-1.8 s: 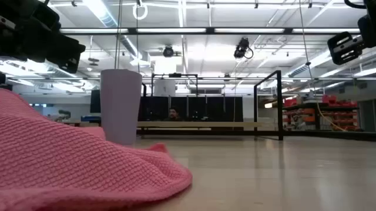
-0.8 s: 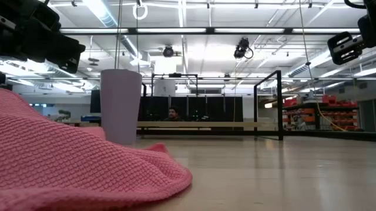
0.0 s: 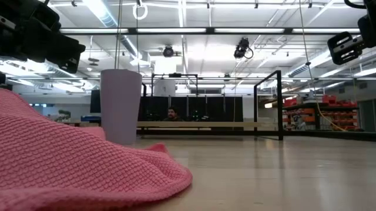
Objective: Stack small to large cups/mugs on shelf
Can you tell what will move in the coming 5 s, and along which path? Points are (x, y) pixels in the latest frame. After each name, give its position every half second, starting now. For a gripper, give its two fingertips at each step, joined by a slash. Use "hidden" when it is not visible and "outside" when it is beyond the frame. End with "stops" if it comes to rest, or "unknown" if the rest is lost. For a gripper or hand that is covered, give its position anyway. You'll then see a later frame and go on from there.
robot's left gripper: (83, 51)/(77, 47) (83, 51)/(77, 47) (83, 51)/(77, 47) (86, 25)/(80, 20) (86, 19)/(80, 15) (86, 10)/(81, 5) (85, 3)/outside (86, 4)/outside (88, 6)/(84, 2) stops
robot's right gripper: (371, 9)/(368, 11) (371, 9)/(368, 11) (371, 9)/(368, 11) (371, 9)/(368, 11) (371, 9)/(368, 10) outside outside outside outside outside outside

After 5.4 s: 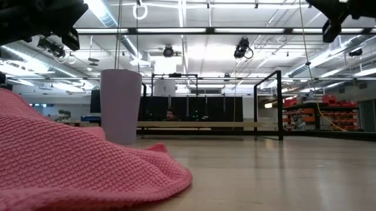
blue cup: hidden hidden hidden hidden hidden hidden hidden hidden hidden (365, 73) (274, 21)
robot's right gripper: outside (295, 6)/(295, 16) (324, 22)/(325, 31) outside outside outside outside outside outside (354, 66)/(353, 66) (273, 26)/(273, 26)

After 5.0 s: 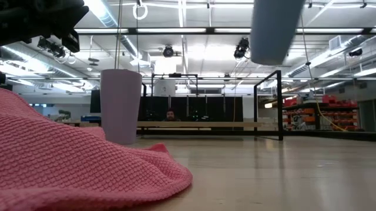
blue cup: (274, 21) (239, 15) (235, 42) (232, 70) (230, 84) (231, 88) (236, 93) (239, 97) (238, 98) (239, 103) (239, 104)
robot's left gripper: (89, 9)/(85, 4) (89, 9)/(85, 4) (89, 8)/(85, 4) (88, 8)/(85, 4) (89, 9)/(86, 6) (89, 12)/(86, 8) (90, 16)/(86, 12) stops
robot's right gripper: (273, 26)/(273, 26) (244, 19)/(244, 19) (247, 28)/(247, 28) (236, 66)/(236, 66) (236, 78)/(236, 78) (237, 82)/(237, 82) (243, 85)/(243, 85) (243, 91)/(243, 91) (243, 93)/(243, 93) (244, 96)/(244, 96) (243, 96)/(244, 96)

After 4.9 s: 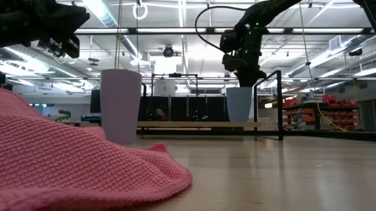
robot's left gripper: (90, 16)/(86, 12) (90, 16)/(86, 12) (90, 16)/(86, 12) (90, 16)/(86, 12) (90, 16)/(86, 12) (90, 16)/(86, 12) (89, 11)/(85, 7) outside (117, 5)/(116, 2) (117, 34)/(118, 32) (106, 65)/(106, 63)
robot's right gripper: (243, 96)/(244, 96) (245, 99)/(246, 99) (244, 99)/(245, 99) (241, 94)/(242, 95) (242, 94)/(246, 95) (235, 75)/(239, 76) (217, 55)/(220, 57) (197, 38)/(199, 42) (193, 35)/(196, 39) (199, 35)/(201, 40) (203, 37)/(205, 41)

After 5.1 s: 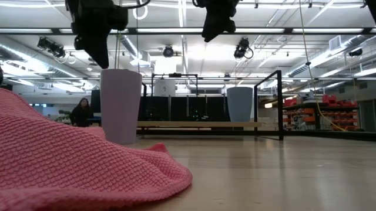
tall lilac cup: (120, 105) (120, 105) (120, 105) (119, 104) (127, 88) (157, 45) (173, 55) (189, 82) (194, 98) (195, 103) (196, 103)
robot's left gripper: (106, 69)/(107, 67) (114, 71)/(115, 69) (116, 80)/(117, 78) (115, 89)/(116, 87) (125, 77)/(125, 76) (151, 31)/(151, 30) (168, 47)/(168, 47) (188, 67)/(188, 66) (190, 79)/(191, 79) (191, 85)/(191, 85) (191, 85)/(193, 83)
robot's right gripper: (205, 37)/(207, 42) (209, 40)/(211, 44) (209, 40)/(211, 44) (209, 40)/(211, 45) (220, 44)/(222, 48) (244, 44)/(246, 46) (272, 38)/(273, 40) (305, 66)/(306, 69) (308, 75)/(309, 78) stops

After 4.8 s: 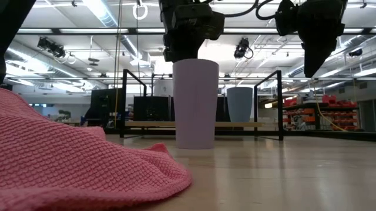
robot's left gripper: (191, 85)/(192, 84) (190, 84)/(192, 81) (173, 60)/(174, 57) (139, 64)/(139, 64) (132, 59)/(133, 60) (104, 61)/(105, 62) (91, 77)/(92, 77) (80, 94)/(81, 95) (83, 100)/(83, 100) stops
robot's right gripper: (308, 75)/(309, 78) (308, 75)/(309, 78) (307, 75)/(308, 78) (287, 54)/(289, 59) (259, 21)/(261, 28) (240, 22)/(242, 29) (217, 52)/(220, 58) (214, 63)/(215, 69) (207, 62)/(209, 68) (206, 74)/(208, 80) (207, 74)/(208, 80)

